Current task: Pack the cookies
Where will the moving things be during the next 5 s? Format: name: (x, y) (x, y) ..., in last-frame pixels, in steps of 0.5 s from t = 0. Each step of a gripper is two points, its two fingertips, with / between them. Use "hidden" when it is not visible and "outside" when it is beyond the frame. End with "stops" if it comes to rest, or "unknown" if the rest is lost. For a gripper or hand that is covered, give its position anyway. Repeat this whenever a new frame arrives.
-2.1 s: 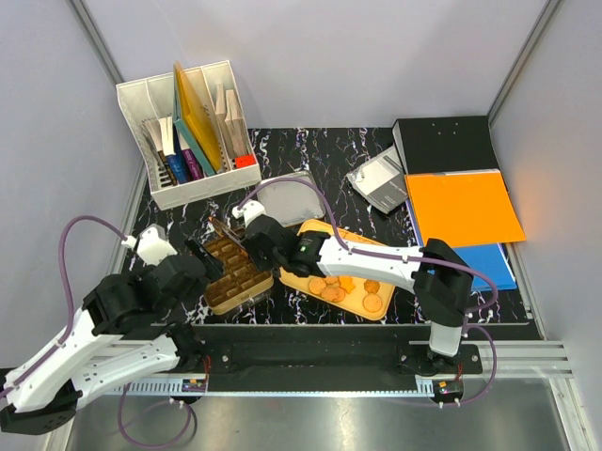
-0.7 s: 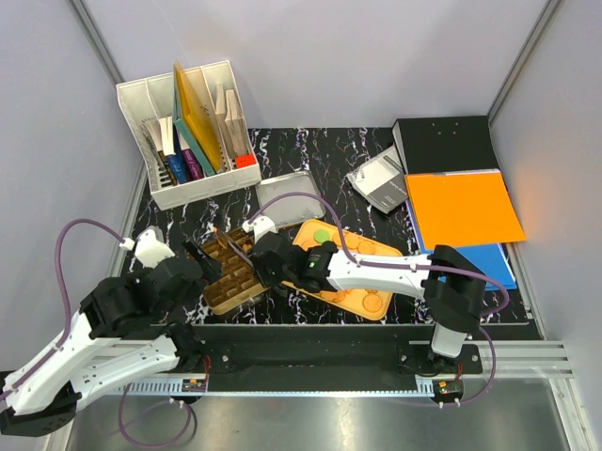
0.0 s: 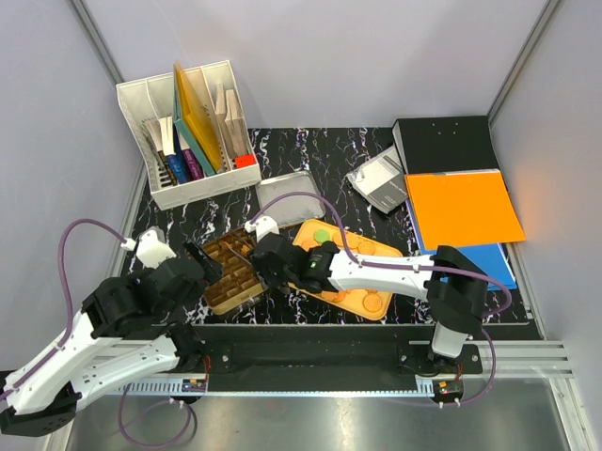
metal tongs: (254, 264) (302, 258) (349, 269) (362, 283) (374, 297) (383, 305) (387, 308) (366, 293) (327, 277) (265, 269) (255, 276)
orange swirl cookie: (372, 286) (372, 286) (372, 286) hidden hidden hidden hidden hidden (306, 257) (236, 253) hidden
robot's left gripper: (189, 285)/(219, 264) (190, 282)/(222, 263) (211, 269)/(245, 255) (225, 267)/(259, 254) (231, 267)/(264, 254) (234, 268)/(267, 256) (233, 269)/(266, 257) (231, 268)/(264, 255) (217, 266)/(250, 252) (202, 270)/(234, 254) (198, 274)/(229, 256)
robot's right gripper: (259, 275)/(269, 268) (293, 246)/(303, 241) (355, 282)/(366, 280) (369, 298)/(387, 297) (374, 310)/(391, 309) (383, 320)/(400, 320) (386, 323)/(398, 322) (364, 290)/(375, 290) (321, 281)/(331, 278) (272, 282)/(281, 277) (261, 287)/(272, 281)

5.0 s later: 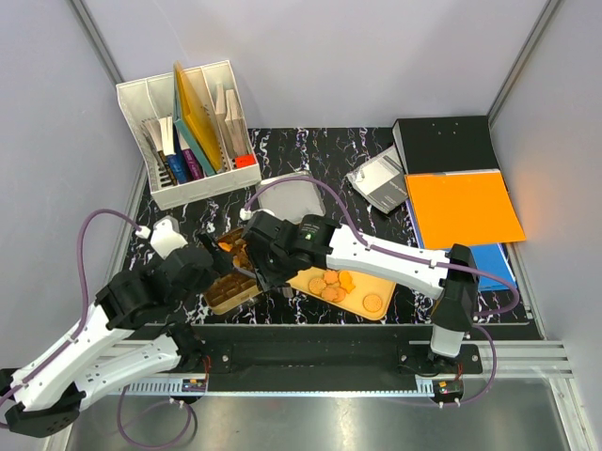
metal tongs: (255, 276) (255, 276) (256, 287) (256, 291) (264, 279) (291, 275) (340, 296) (346, 300) (348, 312) (343, 311) (329, 290)
orange swirl cookie: (338, 295) (338, 295) (338, 295) (338, 295) (338, 295) (338, 295) hidden (337, 295) (331, 294) (326, 293) (306, 268)
robot's left gripper: (198, 274)/(230, 256) (198, 274)/(229, 256) (200, 274)/(232, 256) (200, 274)/(231, 256) (200, 274)/(231, 256) (200, 273)/(232, 256) (208, 269)/(241, 254) (217, 267)/(250, 253) stops
robot's right gripper: (262, 287)/(272, 281) (261, 286)/(274, 280) (268, 292)/(272, 289) (263, 301)/(267, 298) (271, 290)/(276, 288) (292, 279)/(298, 276) (343, 304)/(357, 298) (347, 309)/(363, 303) (350, 322)/(366, 316) (347, 323)/(360, 318) (334, 301)/(345, 297)

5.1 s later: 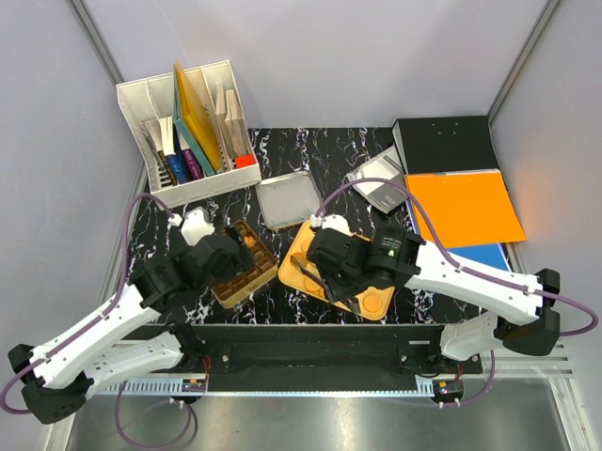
metal tongs: (325, 284) (283, 279) (271, 281) (273, 272) (271, 270) (264, 273) (303, 244) (388, 207) (401, 203) (392, 188) (379, 184)
orange swirl cookie: (300, 260) (259, 260) (246, 265) (250, 271) stops
robot's left gripper: (219, 268)/(251, 253) (207, 272)/(239, 256) (202, 275)/(234, 258) (202, 275)/(234, 258) (203, 273)/(236, 257) (204, 273)/(236, 257) (204, 272)/(237, 256) (214, 268)/(248, 255) stops
robot's right gripper: (329, 295)/(340, 290) (287, 288)/(297, 282) (275, 291)/(286, 282) (276, 288)/(284, 281) (283, 270)/(288, 267) (272, 284)/(276, 281) (294, 247)/(299, 245) (399, 220)/(404, 221) (400, 229)/(405, 231) (388, 190)/(392, 192) (369, 189)/(379, 193)

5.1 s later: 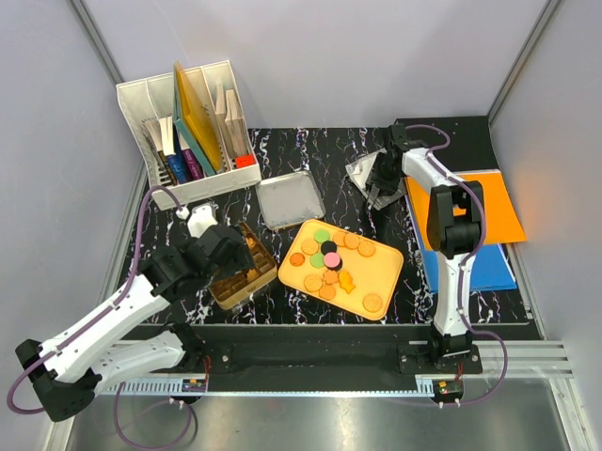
bear-print tin lid with silver underside: (291, 199) (291, 199) (291, 199) (291, 199) (291, 199) (291, 199) (290, 200) (294, 180) (289, 181) (286, 203) (292, 211)
robot's left gripper: (214, 268)/(249, 256) (216, 266)/(251, 254) (228, 244)/(260, 230) (250, 192)/(269, 185) (245, 207)/(259, 202) (254, 209)/(262, 206) (258, 209)/(258, 209) (270, 182)/(270, 182) (245, 180)/(245, 180) (248, 205)/(248, 205) (250, 212)/(250, 212)
robot's right gripper: (369, 190)/(379, 195) (367, 180)/(391, 191) (344, 210)/(367, 213) (358, 223)/(375, 226) (357, 227)/(372, 231) (357, 232)/(372, 235) (357, 233)/(372, 236) (358, 232)/(373, 235) (354, 221)/(369, 224) (328, 191)/(344, 196) (315, 193)/(321, 198)

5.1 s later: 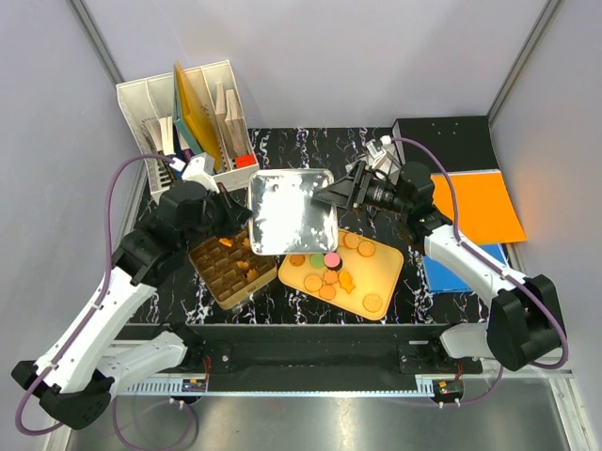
bear-print tin lid with silver underside: (293, 211) (300, 209) (308, 206) (326, 196) (348, 189) (342, 208) (332, 225) (323, 229) (316, 225) (305, 210) (291, 190)
robot's left gripper: (250, 212)/(250, 212) (260, 210)/(260, 210) (258, 209)/(262, 207) (215, 219)/(243, 200) (222, 220)/(251, 200) (266, 214)/(286, 197) (292, 213)/(306, 198) (297, 225)/(308, 214) (299, 228)/(304, 223) (300, 224)/(302, 222) (278, 180)/(280, 177)
robot's right gripper: (315, 195)/(320, 199) (315, 209)/(316, 210) (319, 216)/(319, 217) (336, 193)/(338, 192) (360, 196)/(362, 195) (351, 216)/(352, 214) (336, 231)/(337, 229) (325, 233)/(326, 231) (317, 230)/(318, 228) (318, 233)/(328, 218) (365, 234)/(391, 215)

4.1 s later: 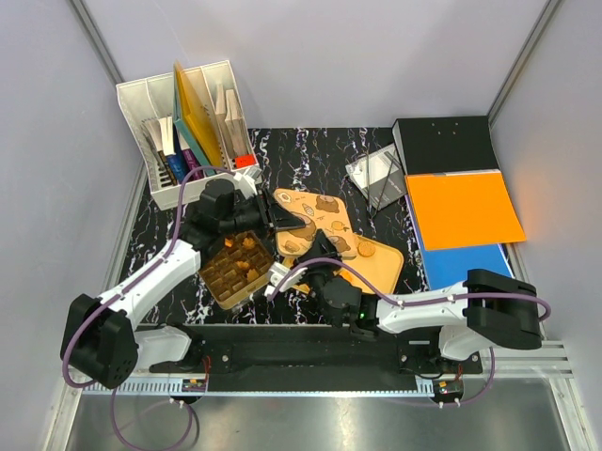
bear-print tin lid with silver underside: (315, 225) (302, 205) (288, 186) (277, 182) (268, 188) (260, 188) (261, 169) (259, 169) (253, 204) (248, 221) (246, 227)
robot's left gripper: (300, 227)/(304, 223) (299, 220)/(301, 218) (275, 174)/(277, 171) (259, 183)/(260, 181) (250, 181)/(251, 180) (247, 188)/(248, 186) (248, 168)/(248, 166) (248, 164)/(248, 162) (242, 210)/(243, 208) (236, 216)/(237, 214) (238, 226)/(239, 224)
robot's right gripper: (317, 230)/(317, 229) (325, 233)/(338, 215) (367, 237)/(394, 217) (372, 217)/(401, 209) (342, 218)/(364, 215) (308, 235)/(315, 235) (295, 241)/(306, 243) (314, 233)/(325, 235) (332, 223)/(345, 225) (332, 224)/(349, 226) (336, 221)/(356, 220)

